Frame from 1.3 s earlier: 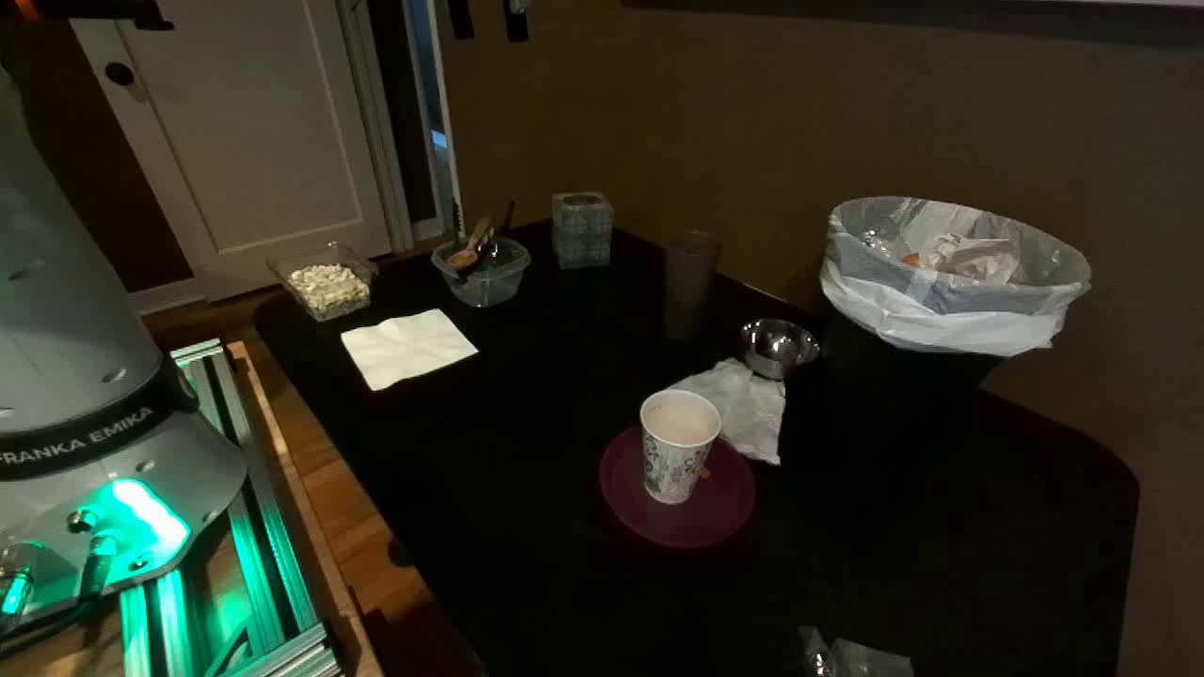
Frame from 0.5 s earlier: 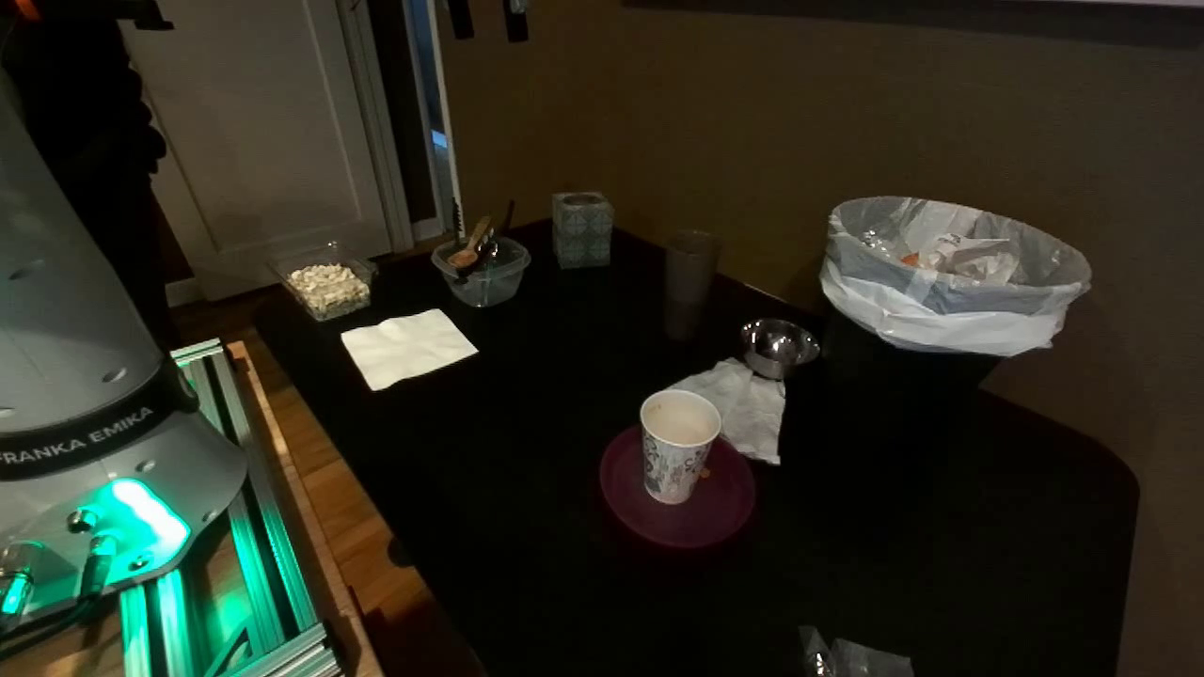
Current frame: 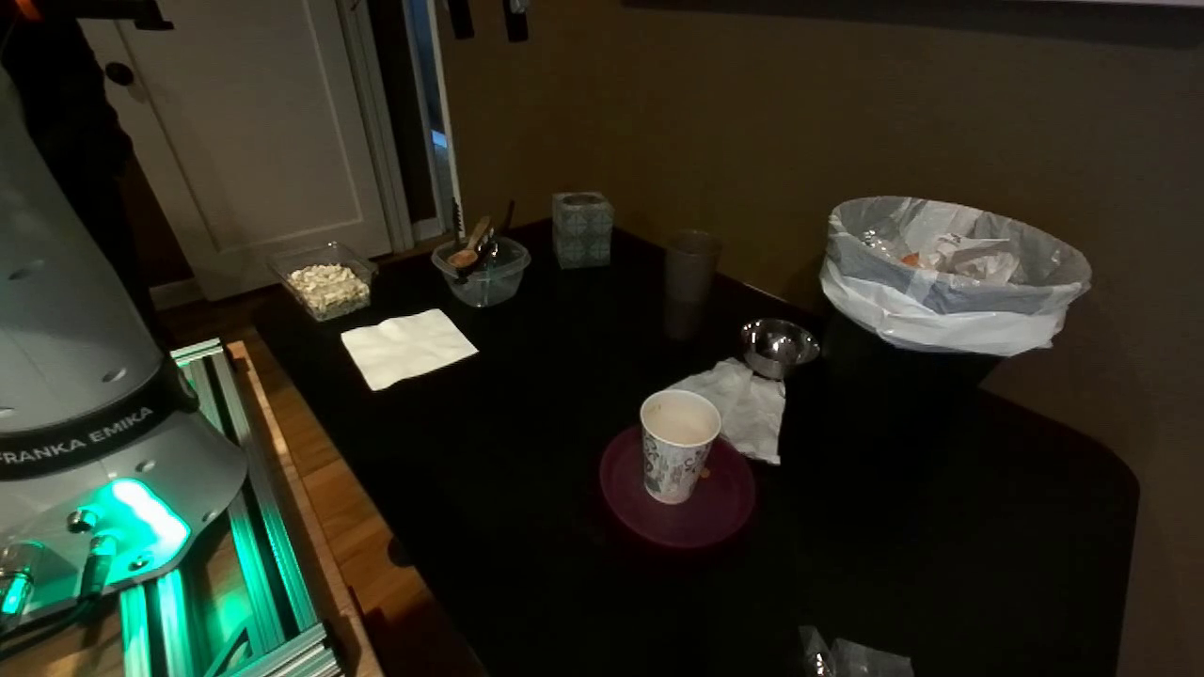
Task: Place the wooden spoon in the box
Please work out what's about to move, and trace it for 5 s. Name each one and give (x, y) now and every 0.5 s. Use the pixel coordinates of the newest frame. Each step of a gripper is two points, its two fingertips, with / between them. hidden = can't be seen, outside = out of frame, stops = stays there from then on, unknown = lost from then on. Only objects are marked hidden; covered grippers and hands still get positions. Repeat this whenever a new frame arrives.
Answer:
gripper: (520, 40)/(470, 39) (520, 43)/(470, 41) (489, 58)/(451, 56) (496, 63)/(466, 55) (486, 81)/(457, 77) (464, 128)/(431, 120) (473, 148)/(438, 142) (489, 215)/(454, 206) (492, 218)/(458, 210) (478, 214)/(460, 211) (474, 224)/(471, 223)

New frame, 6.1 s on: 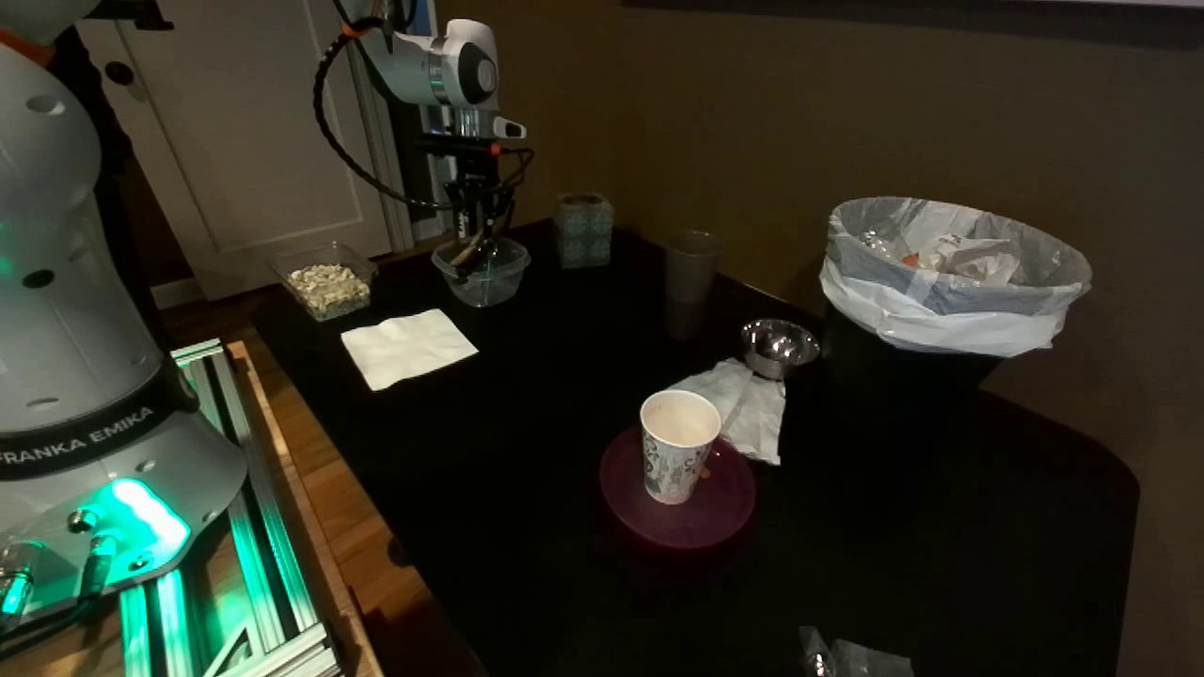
wooden spoon: (472, 244) (467, 239) (480, 210) (494, 180) (506, 154) (528, 127) (565, 119) (579, 117) (584, 115) (595, 124) (606, 136)
gripper: (490, 235)/(477, 234) (491, 234)/(481, 233) (500, 217)/(490, 216) (523, 167)/(513, 169) (528, 157)/(519, 160) (540, 129)/(529, 133) (569, 132)/(560, 137) (577, 135)/(569, 141) (584, 132)/(578, 137) (592, 136)/(588, 140) (604, 154)/(600, 157)

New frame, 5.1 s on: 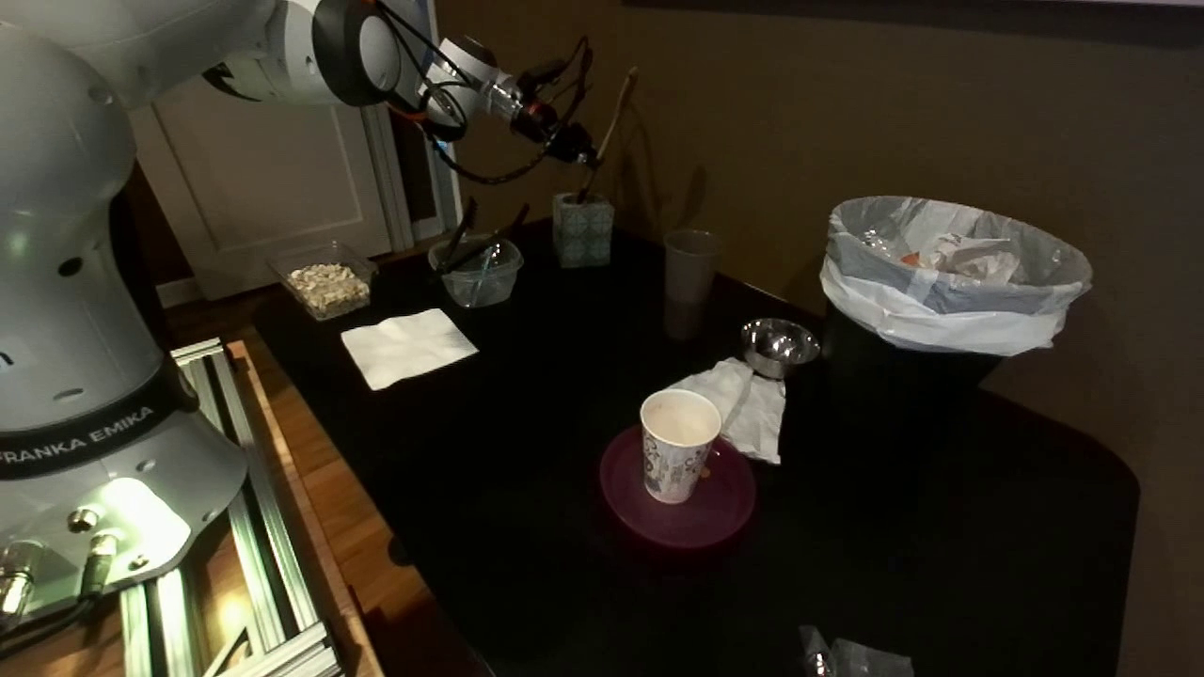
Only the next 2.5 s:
wooden spoon: (608, 137) (606, 161) (605, 184) stops
gripper: (603, 157)/(599, 161) (581, 185)/(577, 187) (583, 176)/(565, 185) (588, 113)/(561, 129) (577, 60)/(551, 81) unknown

